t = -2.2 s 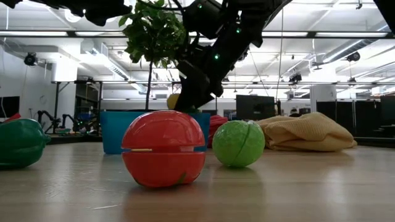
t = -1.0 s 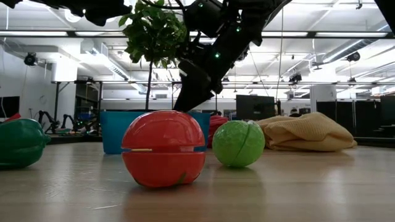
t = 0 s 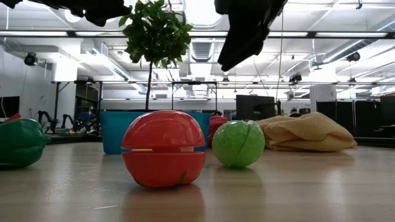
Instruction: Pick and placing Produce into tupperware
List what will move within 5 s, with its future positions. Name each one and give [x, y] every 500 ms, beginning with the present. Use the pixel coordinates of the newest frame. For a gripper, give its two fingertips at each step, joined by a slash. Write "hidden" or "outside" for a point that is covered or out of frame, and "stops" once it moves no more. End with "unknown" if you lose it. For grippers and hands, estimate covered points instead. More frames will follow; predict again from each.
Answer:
green toy cabbage: [238, 144] [238, 144] [238, 144] [238, 144] [238, 144] [238, 144] [238, 144] [238, 144] [242, 144] [244, 143] [247, 142]
robot's left gripper: [127, 10]/[121, 5] [126, 24]/[120, 18] [118, 33]/[112, 26] [113, 22]/[106, 14] [113, 23]/[106, 15] [112, 23]/[106, 15] [111, 26]/[104, 19] stops
robot's right gripper: [220, 63]/[223, 69] [228, 52]/[236, 62] [234, 34]/[252, 54] [230, 10]/[254, 38] [232, 55]/[264, 70] [188, 84]/[234, 98] [204, 108]/[259, 114] [210, 145]/[265, 146] [212, 161]/[263, 161] [220, 161]/[255, 161] [219, 161]/[252, 160]

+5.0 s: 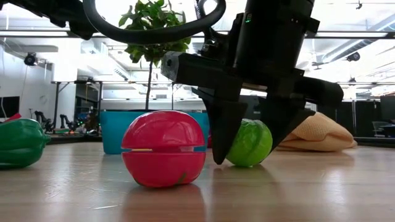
green toy cabbage: [247, 142] [220, 116] [186, 84] [184, 90] [187, 100] [189, 109] hidden hidden hidden hidden hidden
robot's left gripper: [111, 27]/[104, 20] [111, 27]/[104, 20] [111, 25]/[104, 18] [112, 21]/[105, 16] [112, 20]/[105, 14] [112, 20]/[105, 14] [112, 20]/[105, 14] [112, 20]/[105, 14] [115, 14]/[108, 8] [118, 7]/[112, 1] [119, 4]/outside
robot's right gripper: [219, 161]/[252, 160] [196, 130]/[224, 131] [165, 89]/[186, 92] [173, 99]/[189, 98] [176, 111]/[192, 109] [175, 119]/[191, 117] [172, 108]/[190, 106] [178, 25]/[192, 27] outside outside/[203, 8] [206, 35]/[209, 57]

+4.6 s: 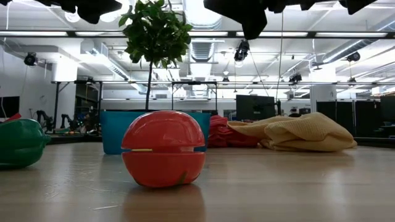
robot's left gripper: [119, 5]/outside [119, 4]/outside [122, 2]/outside [122, 7]/[116, 0] [121, 12]/[114, 6] stops
robot's right gripper: outside/[203, 5] [204, 53]/[209, 72] [190, 125]/[205, 132] [182, 120]/[204, 125] [179, 133]/[203, 141] [177, 137]/[201, 145] [175, 144]/[198, 151] [175, 144]/[195, 150] [180, 146]/[189, 149] [182, 136]/[190, 138] [169, 62]/[175, 66]

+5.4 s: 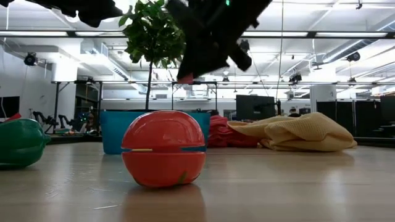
small pink toy produce: [186, 78] [195, 96] [199, 105] [199, 106] hidden hidden hidden hidden hidden hidden hidden
robot's right gripper: [179, 76]/[185, 78] [191, 98]/[196, 99] [193, 106]/[197, 106] [192, 106]/[199, 107] [182, 104]/[194, 108] [140, 54]/[151, 70] [143, 99]/[150, 101] [147, 136]/[154, 131] [148, 144]/[154, 138] [149, 140]/[155, 135] [153, 151]/[158, 144]

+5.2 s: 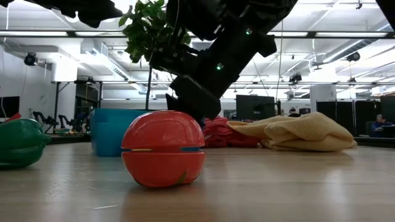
long yellow toy produce: [148, 150] [148, 150] [148, 150] [147, 150] [146, 150] [146, 150] [145, 150] [144, 139] [143, 119] [153, 107] [166, 97]
robot's right gripper: [153, 149]/[158, 143] [168, 132]/[173, 129] [164, 137]/[174, 130] [161, 150]/[173, 142] [158, 154]/[169, 147] [161, 155]/[166, 152] [163, 156]/[165, 155] [165, 157]/[165, 156] [166, 131]/[166, 131] [164, 78]/[164, 78] [174, 97]/[174, 97]

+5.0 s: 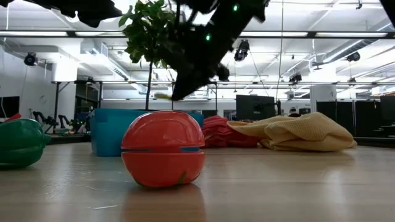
long yellow toy produce: [166, 97] [172, 107] hidden hidden hidden hidden hidden hidden hidden hidden hidden
robot's left gripper: [119, 12]/[112, 7] [119, 12]/[112, 6] [119, 12]/[112, 7] [119, 12]/[112, 6] [117, 2]/outside outside outside outside stops
robot's right gripper: [174, 97]/[174, 97] [182, 109]/[182, 109] [181, 109]/[184, 109] [157, 63]/[166, 68] outside outside outside [139, 56]/[164, 82] [158, 147]/[175, 139] [154, 154]/[171, 147] [153, 160]/[169, 154]

